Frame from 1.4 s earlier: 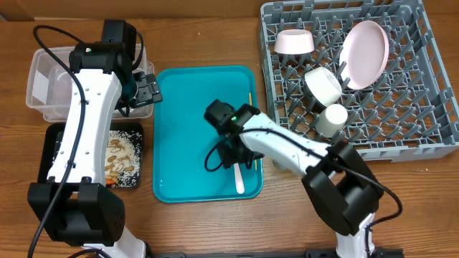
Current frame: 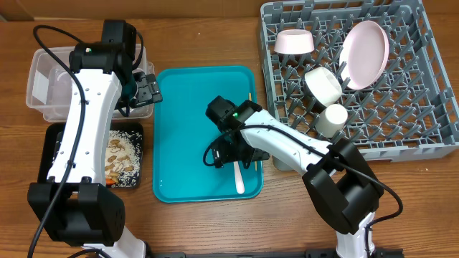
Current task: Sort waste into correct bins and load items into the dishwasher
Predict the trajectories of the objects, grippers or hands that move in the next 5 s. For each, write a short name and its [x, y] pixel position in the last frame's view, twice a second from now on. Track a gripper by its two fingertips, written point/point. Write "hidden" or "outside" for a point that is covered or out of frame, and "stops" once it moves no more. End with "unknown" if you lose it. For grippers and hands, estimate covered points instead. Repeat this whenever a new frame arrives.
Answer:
robot's right gripper: [223, 164]/[256, 158] [228, 167]/[260, 160] [232, 167]/[263, 164] [237, 163]/[268, 162] [228, 161]/[254, 161] [227, 166]/[249, 168] [230, 168]/[245, 169] [232, 168]/[243, 169] [235, 168]/[239, 168] [237, 168]/[240, 168] [237, 161]/[240, 161]

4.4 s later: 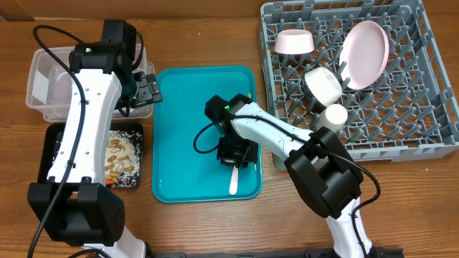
pale pink plastic fork: [236, 167] [237, 162] [229, 142] [240, 115] [279, 93] [299, 92] [300, 99] [301, 106] stops
robot's right gripper: [236, 168]/[239, 168] [238, 163]/[241, 163] [229, 142]/[232, 142] [239, 114]/[242, 114] [284, 92]/[287, 92] [302, 90]/[305, 90] [306, 93]/[309, 92] [303, 93]/[312, 92] [304, 93]/[311, 93] [304, 86]/[305, 86] [301, 83]/[303, 83]

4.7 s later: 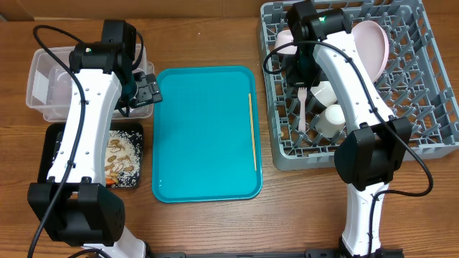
pale pink plastic fork: [302, 109] [302, 108] [302, 108] [301, 104] [300, 99] [300, 92] [304, 94] [301, 99] [305, 105] stops
robot's right gripper: [304, 86]/[305, 85] [301, 85]/[303, 85] [299, 83]/[301, 83] [299, 81]/[299, 81] [300, 69]/[300, 69] [295, 63]/[302, 63] [281, 64]/[316, 63] [293, 75]/[296, 74] [293, 75]/[296, 75] [276, 89]/[289, 88] [231, 106]/[253, 106]

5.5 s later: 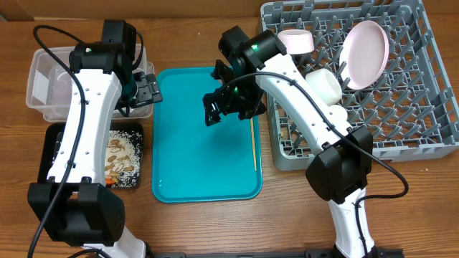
wooden chopstick: [252, 132] [252, 132] [252, 132] [248, 133] [242, 134] [236, 135] stops
robot's right gripper: [209, 125]/[240, 118] [224, 119]/[249, 117] [229, 119]/[250, 119] [234, 120]/[255, 120] [234, 121]/[255, 121] [233, 125]/[253, 125] [235, 129]/[254, 129] [235, 132]/[248, 132] [235, 130]/[244, 130] [234, 129]/[241, 129] [234, 130]/[237, 130]

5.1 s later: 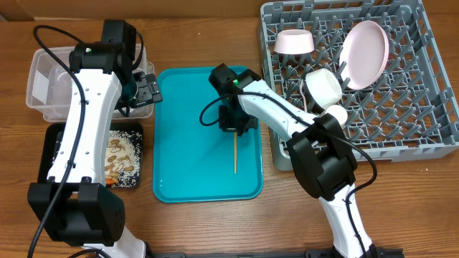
wooden chopstick: [235, 135] [237, 135] [237, 122] [253, 108] [278, 100] [304, 92] [304, 92] [303, 94] [303, 94] [302, 96] [297, 116]
robot's right gripper: [235, 130]/[237, 130] [237, 130]/[237, 130] [237, 112]/[237, 112] [268, 92]/[268, 92] [302, 81]/[302, 81] [304, 80]/[304, 80] [304, 80]/[304, 80] [302, 84]/[303, 84] stops

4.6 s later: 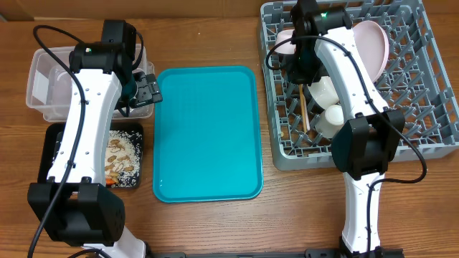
wooden chopstick: [301, 97] [296, 120] stops
robot's right gripper: [300, 83]/[304, 83] [299, 86]/[306, 85] [286, 78]/[321, 75] [286, 78]/[321, 74] [286, 77]/[321, 74] [306, 52]/[350, 49] [346, 58]/[402, 55] [370, 117]/[427, 109] [354, 126]/[403, 120] [344, 136]/[385, 133] [341, 139]/[377, 138]

